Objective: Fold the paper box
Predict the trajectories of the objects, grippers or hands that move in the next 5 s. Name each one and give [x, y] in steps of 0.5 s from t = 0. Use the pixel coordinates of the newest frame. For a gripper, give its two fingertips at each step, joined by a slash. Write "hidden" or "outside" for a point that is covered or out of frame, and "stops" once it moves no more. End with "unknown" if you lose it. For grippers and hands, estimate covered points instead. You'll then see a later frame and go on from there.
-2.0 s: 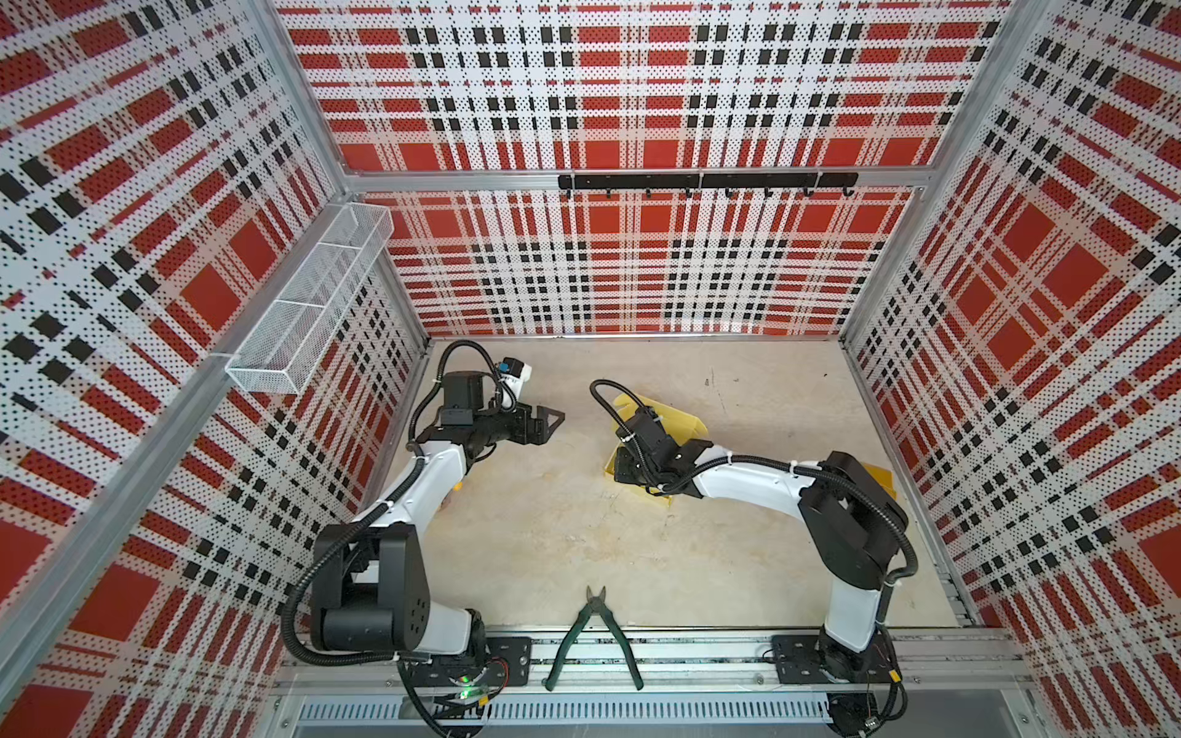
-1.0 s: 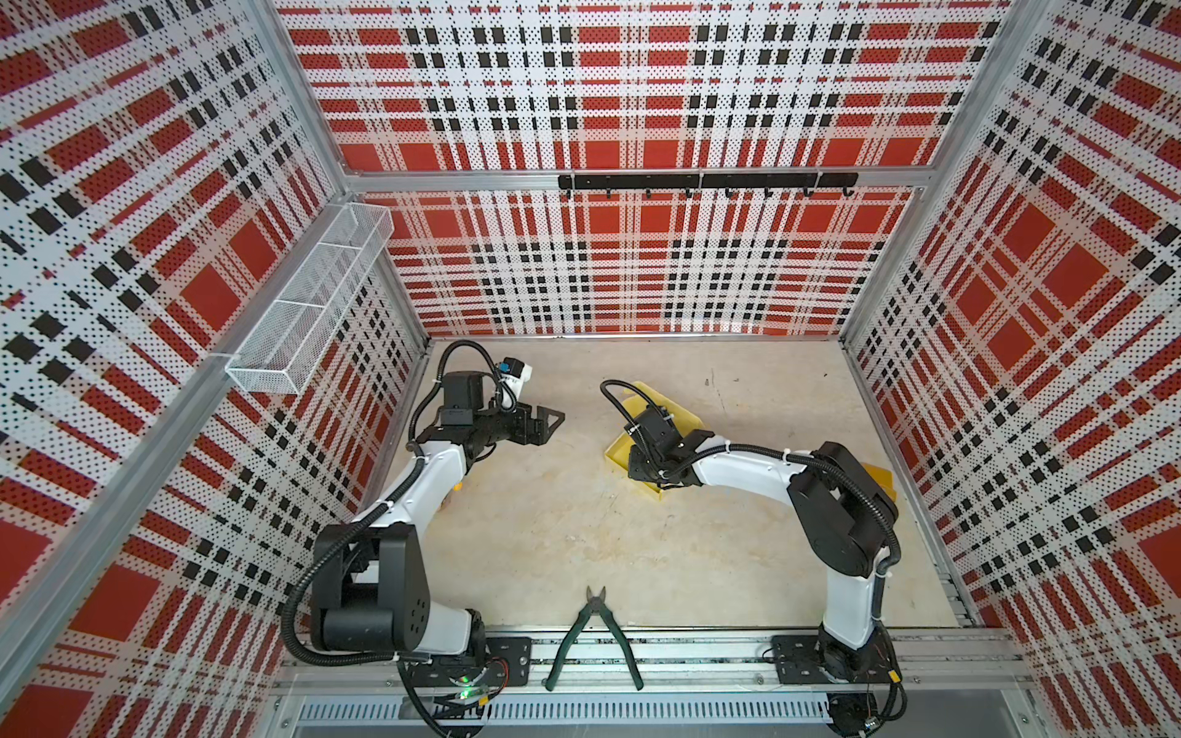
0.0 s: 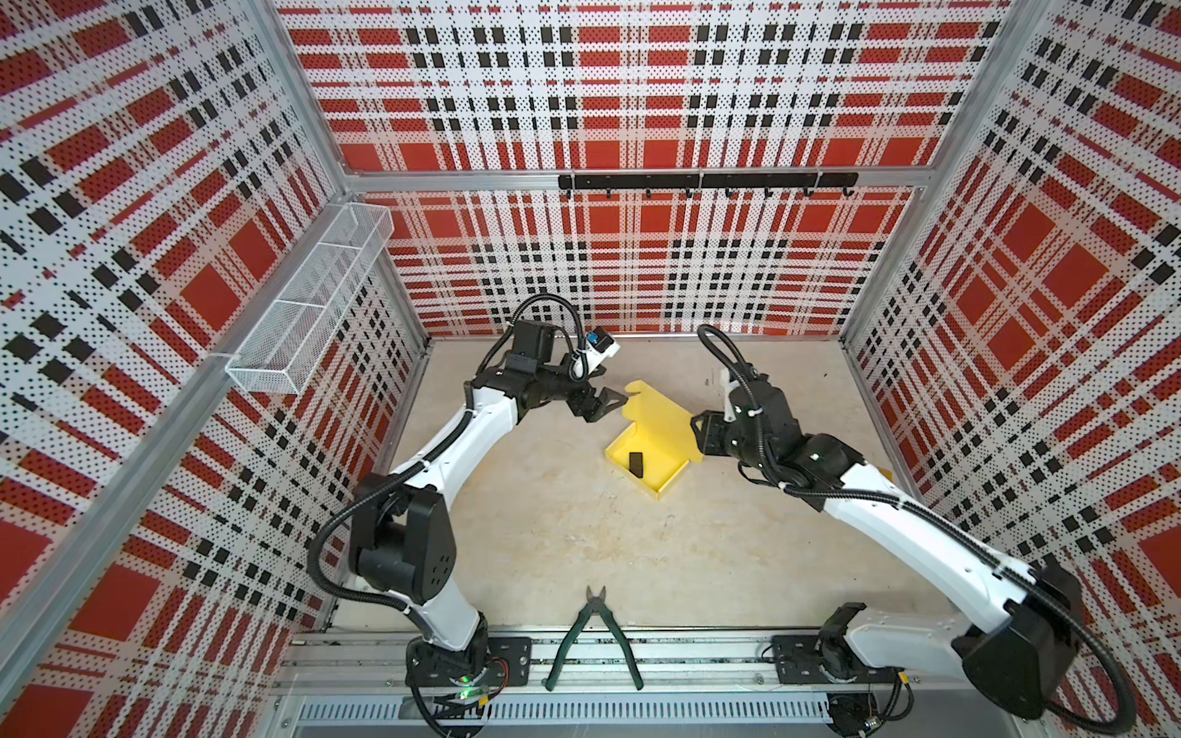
yellow paper box: [653, 441] [655, 441] [657, 447] [659, 450] [659, 452] [663, 460] [669, 461] [683, 449] [688, 445] [673, 452] [653, 460]
small black block: [637, 463] [637, 463] [640, 470] [642, 474] [642, 476] [644, 484] [650, 488] [674, 482] [683, 480] [659, 484] [638, 485]
robot's left gripper: [604, 371]/[623, 399] [616, 388]/[632, 412] [628, 408]/[640, 420] [631, 409]/[640, 417] [637, 410]/[644, 418] [641, 418]/[644, 421] [644, 426]/[645, 428] [646, 429]/[646, 430] [645, 429]/[645, 429] [637, 423]/[638, 423] [635, 422]/[636, 423]
robot's right gripper: [694, 421]/[710, 422] [730, 441]/[744, 445] [708, 448]/[721, 450] [705, 452]/[717, 454] [708, 461]/[720, 461] [710, 473]/[721, 472] [715, 491]/[725, 489] [717, 487]/[727, 485] [757, 410]/[767, 413] [709, 431]/[717, 429] [691, 474]/[699, 469]

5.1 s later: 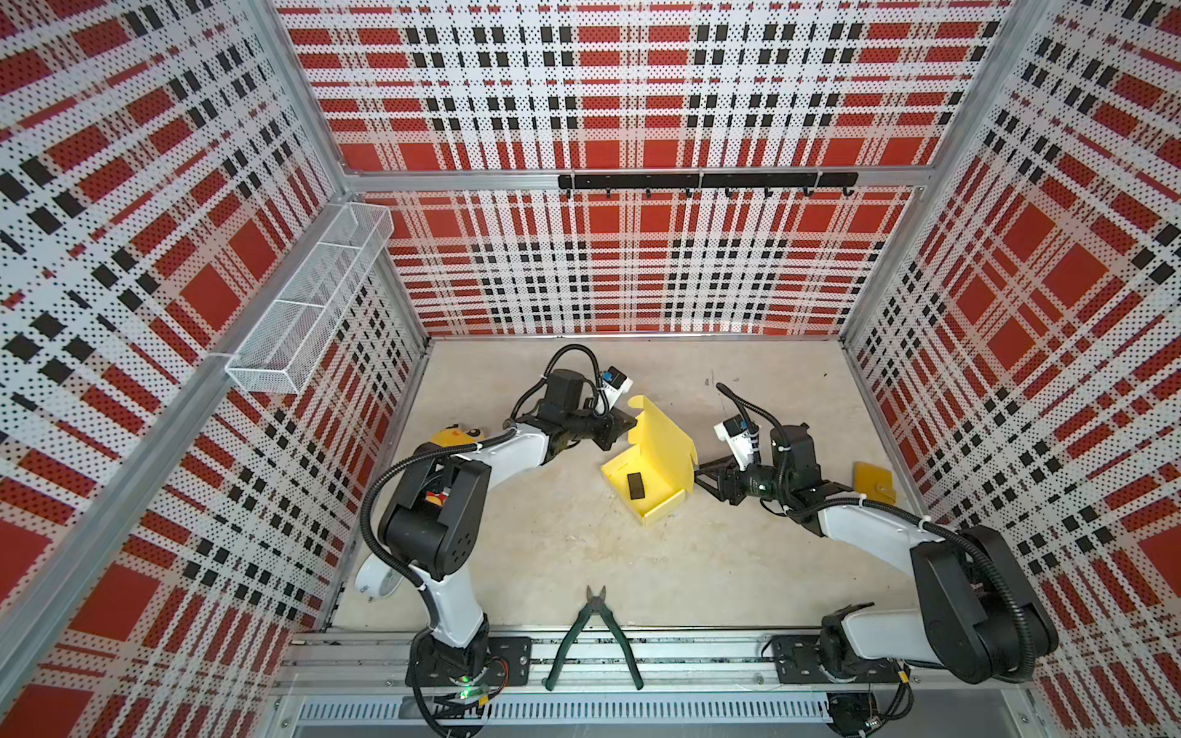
yellow paper box: [650, 461] [635, 463] [632, 465] [630, 468] [635, 476] [635, 479] [635, 481] [635, 483] [637, 485] [633, 493] [613, 491]
robot's left gripper: [635, 422]/[636, 423] [634, 423]/[634, 424] [632, 428]/[633, 428] [632, 427]/[633, 428] [625, 438]/[627, 439] [626, 444]/[628, 445] [620, 450]/[622, 451] [614, 457]/[616, 458] [614, 460]/[615, 461] [610, 460]/[618, 466] [579, 459]/[594, 463]
robot's right gripper: [690, 477]/[698, 471] [668, 484]/[676, 470] [659, 489]/[667, 471] [654, 494]/[660, 478] [661, 488]/[667, 475] [662, 500]/[668, 487] [659, 503]/[663, 493] [658, 512]/[664, 496] [656, 482]/[668, 464] [637, 486]/[649, 476] [638, 493]/[649, 485]

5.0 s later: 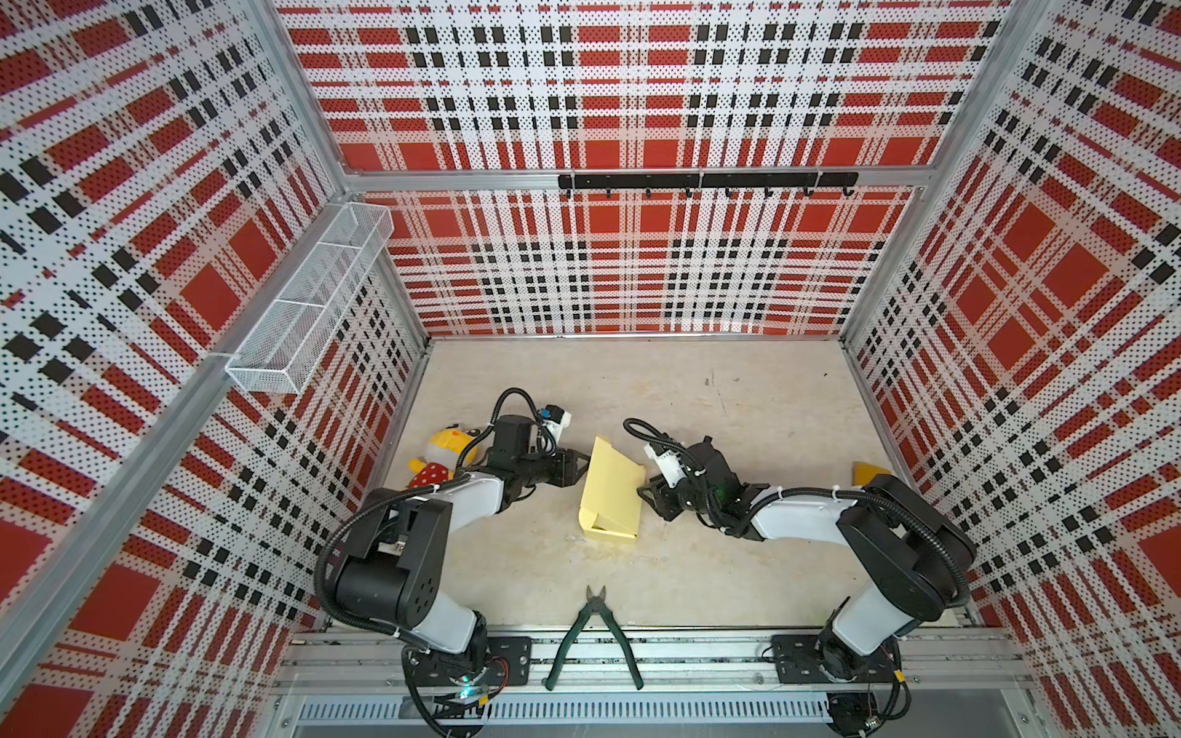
yellow paper box: [613, 491] [613, 491] [605, 493] [597, 495] [592, 497] [592, 500] [594, 500] [596, 504] [624, 505] [650, 497] [653, 494]
robot's left gripper: [579, 459]/[594, 463] [547, 440]/[564, 440] [572, 467]/[591, 475] [562, 481]/[576, 486] [561, 484]/[578, 490] [549, 469]/[569, 473] [537, 460]/[559, 463] [530, 454]/[552, 456] [553, 467]/[571, 473] [583, 492]/[597, 497] [612, 494]/[629, 500]
robot's right gripper: [638, 493]/[649, 485] [619, 483]/[630, 473] [606, 486]/[616, 475] [606, 489]/[616, 478] [585, 481]/[593, 473] [594, 489]/[600, 481] [575, 490]/[581, 482] [581, 510]/[588, 501] [592, 502]/[597, 494] [640, 492]/[648, 484] [678, 488]/[686, 485]

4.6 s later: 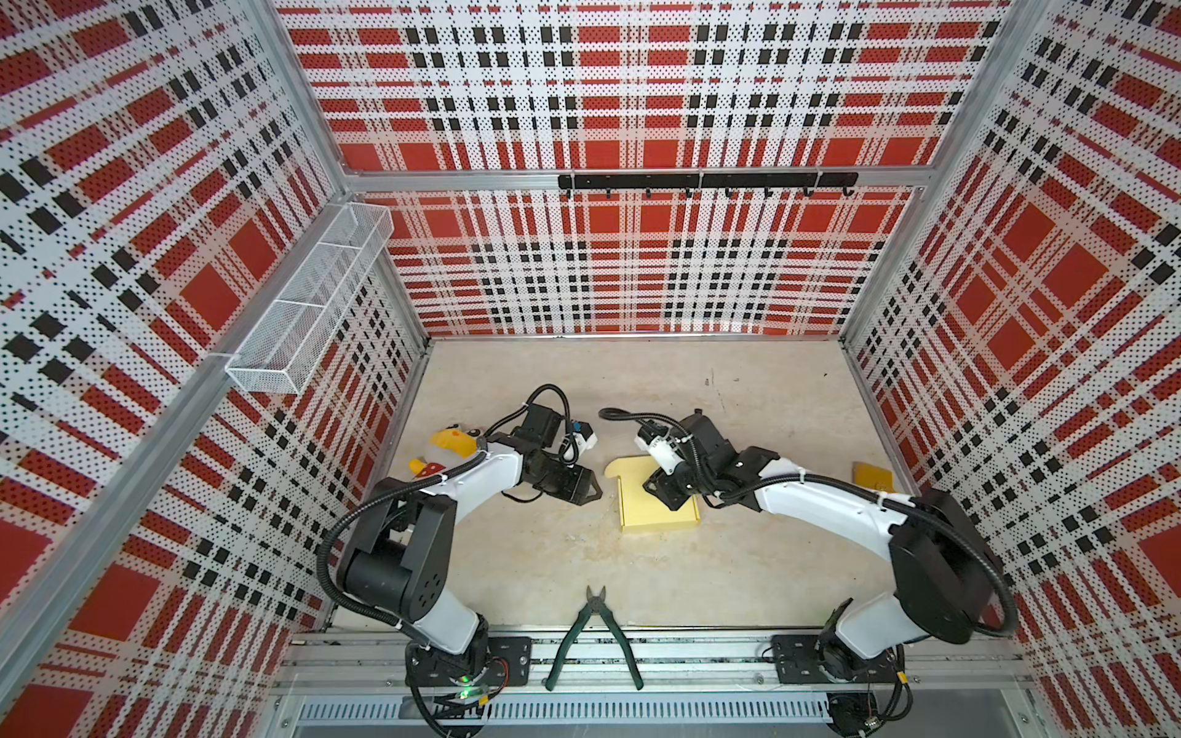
robot's left gripper: [585, 491]/[601, 496] [614, 493]/[631, 499] [612, 475]/[629, 482] [617, 475]/[630, 484] [627, 462]/[640, 472] [622, 450]/[639, 464] [611, 481]/[628, 487] [612, 477]/[625, 480] [607, 476]/[623, 479] stops
robot's right gripper: [646, 487]/[655, 479] [675, 492]/[683, 489] [655, 504]/[665, 499] [668, 454]/[677, 452] [675, 503]/[684, 501] [672, 496]/[682, 497] [664, 491]/[670, 493] [666, 493]/[675, 496] [665, 493]/[667, 495] [660, 489]/[661, 491] [661, 482]/[665, 488]

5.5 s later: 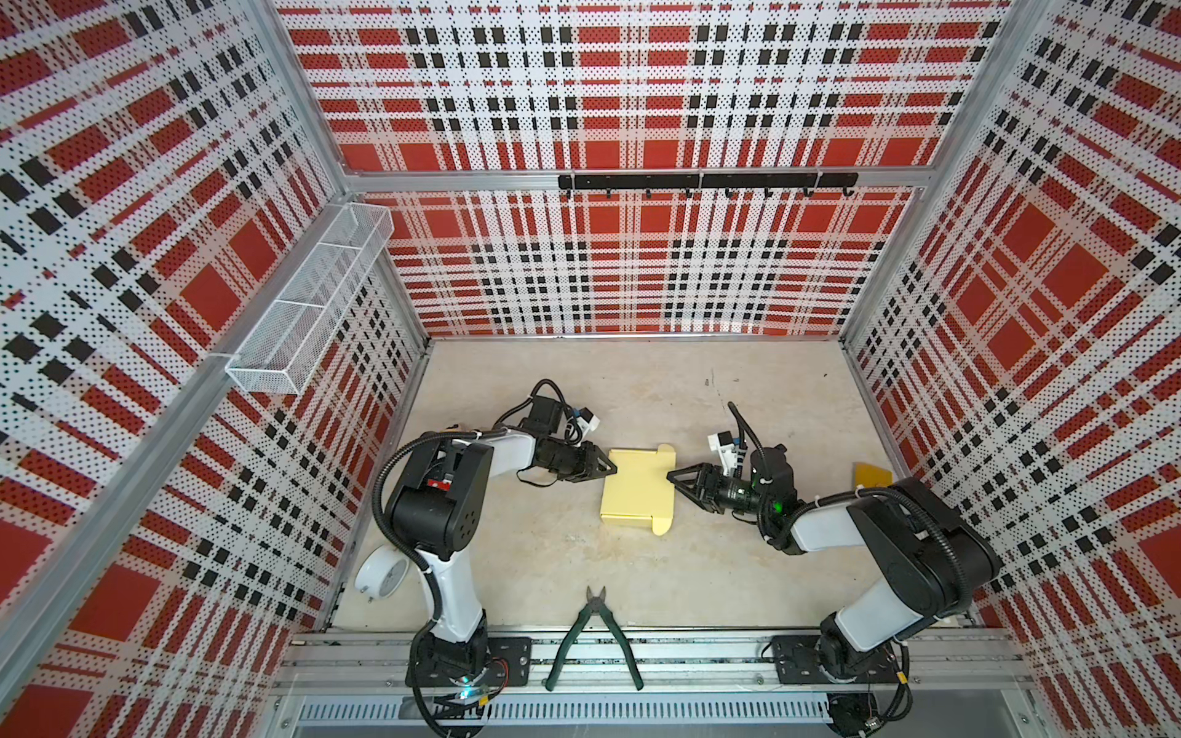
yellow paper box: [638, 489] [638, 491] [615, 479] [597, 470] [600, 470] [605, 478] [615, 483] [627, 487] [635, 490] [636, 492] [642, 496]
robot's left gripper: [606, 473]/[614, 471] [606, 472]/[611, 470] [604, 469]/[606, 468] [596, 476]/[598, 475] [594, 477]/[598, 476] [600, 470]/[605, 470] [605, 474]/[610, 474] [619, 470]/[625, 470] [625, 471]/[631, 473] stops
robot's right gripper: [668, 477]/[675, 486] [655, 476]/[666, 488] [672, 476]/[684, 489] [658, 478]/[670, 491] [646, 469]/[656, 476] [623, 479]/[627, 481] [620, 478]/[626, 480] [638, 490]/[647, 484] [657, 508]/[666, 493] [661, 519]/[661, 468] [685, 477]/[687, 426]

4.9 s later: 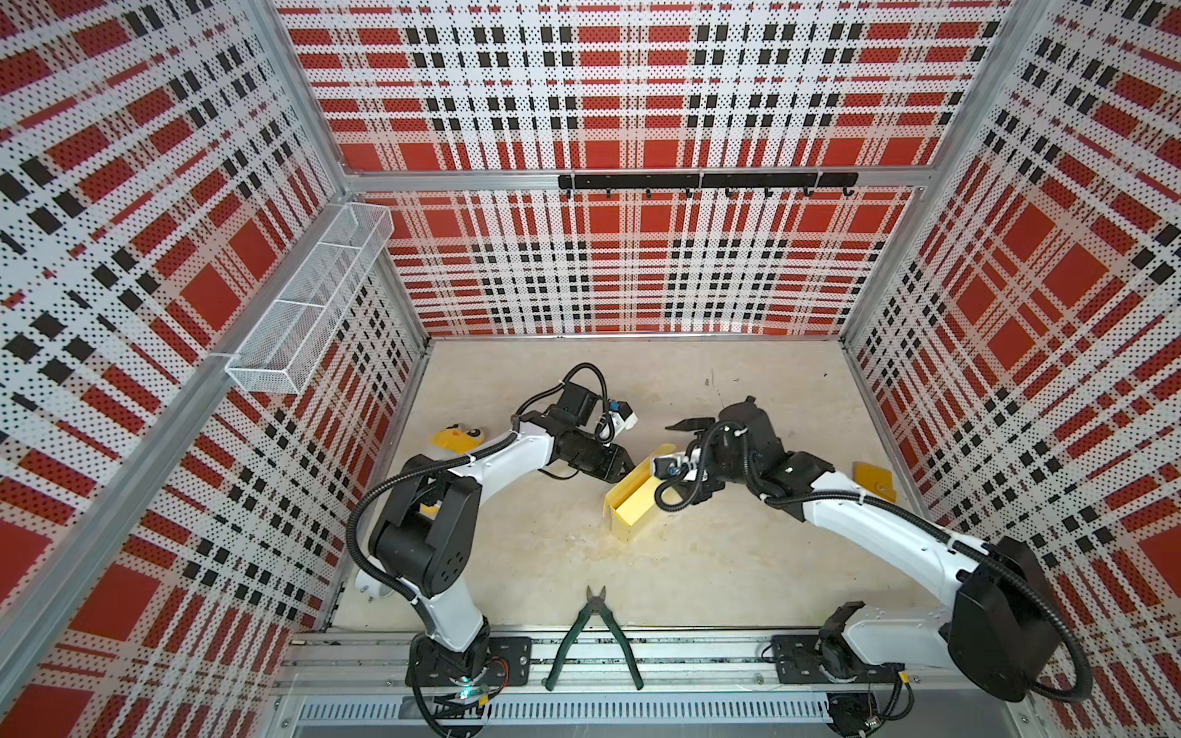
robot's left gripper: [633, 474]/[638, 476] [634, 474]/[639, 476] [636, 475]/[641, 478] [637, 474]/[642, 477] [637, 475]/[642, 479] [637, 476]/[642, 479] [637, 475]/[642, 478] [588, 425]/[596, 429] [597, 457]/[602, 469] [591, 470]/[596, 480] [605, 478]/[608, 488]
robot's right gripper: [670, 482]/[668, 432] [699, 498]/[704, 454] [684, 482]/[684, 440] [683, 494]/[671, 448] [682, 492]/[662, 446] [672, 502]/[652, 464] [668, 502]/[654, 476] stops

